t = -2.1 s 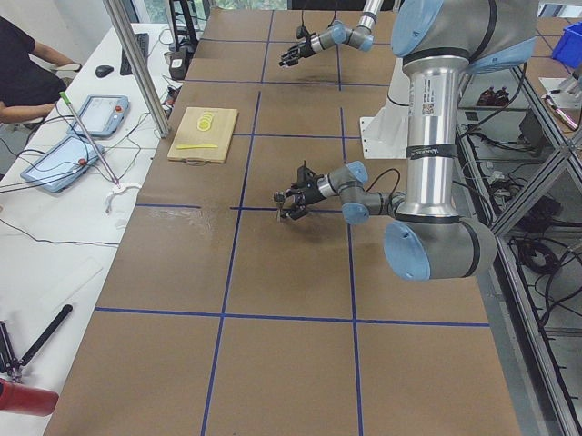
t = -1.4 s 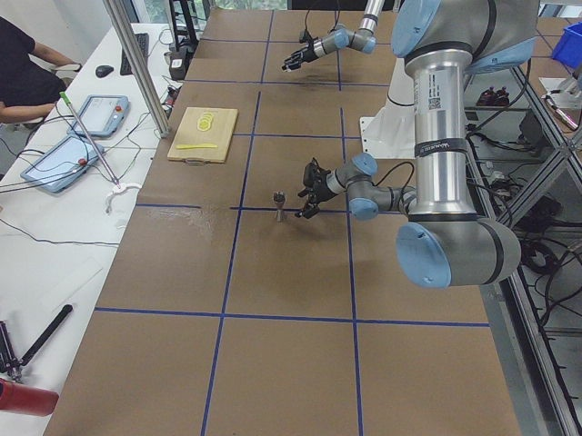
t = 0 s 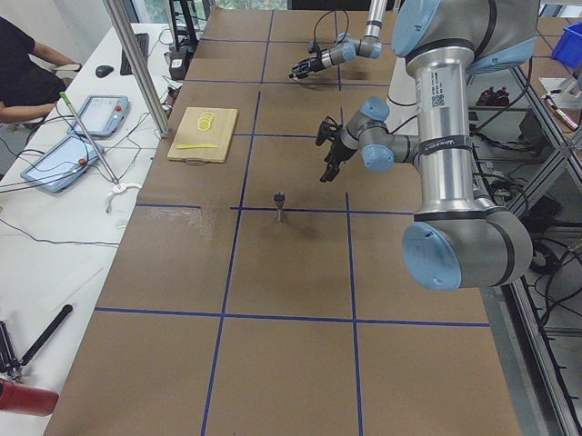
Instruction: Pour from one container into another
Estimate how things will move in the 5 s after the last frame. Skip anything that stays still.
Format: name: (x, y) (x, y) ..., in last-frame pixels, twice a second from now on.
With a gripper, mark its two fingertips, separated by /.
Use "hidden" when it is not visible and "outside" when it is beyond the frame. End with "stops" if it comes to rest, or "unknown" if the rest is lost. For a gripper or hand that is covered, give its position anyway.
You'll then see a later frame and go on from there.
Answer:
robot's left gripper: (321, 181)/(326, 163) (324, 178)/(329, 160) (323, 177)/(328, 159) (323, 177)/(328, 158) (323, 176)/(328, 158) (324, 175)/(329, 157) (323, 172)/(329, 154) (323, 170)/(329, 151) (321, 168)/(328, 150) (315, 167)/(322, 149) (302, 167)/(313, 150)
robot's right gripper: (289, 77)/(290, 72) (290, 79)/(292, 69) (290, 79)/(292, 69) (290, 79)/(292, 70) (290, 79)/(292, 71) (291, 79)/(293, 70) (296, 78)/(297, 68) (309, 78)/(309, 68) (321, 74)/(319, 65) (329, 66)/(327, 56) (324, 54)/(322, 43)

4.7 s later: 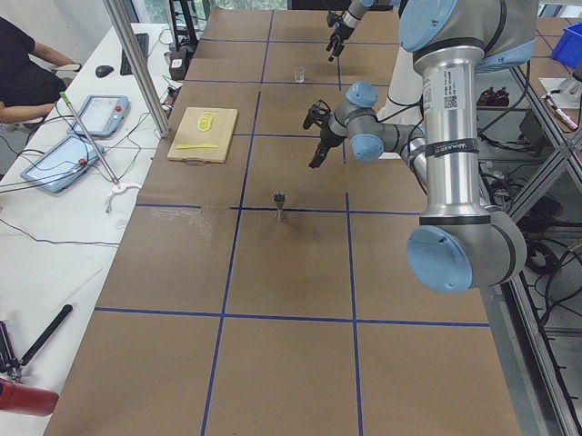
robot's left gripper: (311, 167)/(320, 149) (295, 169)/(307, 153) (258, 182)/(275, 169) (220, 224)/(240, 204) (226, 271)/(242, 245) (237, 299)/(249, 270) (241, 310)/(252, 279) (232, 306)/(245, 275) (232, 315)/(244, 284) (238, 318)/(243, 286) (239, 319)/(243, 286)
robot's right gripper: (329, 62)/(327, 53) (320, 48)/(318, 38) (311, 30)/(307, 20) (307, 18)/(304, 11) (302, 15)/(300, 7) (296, 14)/(296, 7) (289, 11)/(291, 5) (286, 8)/(288, 3) (285, 7)/(287, 2) stops

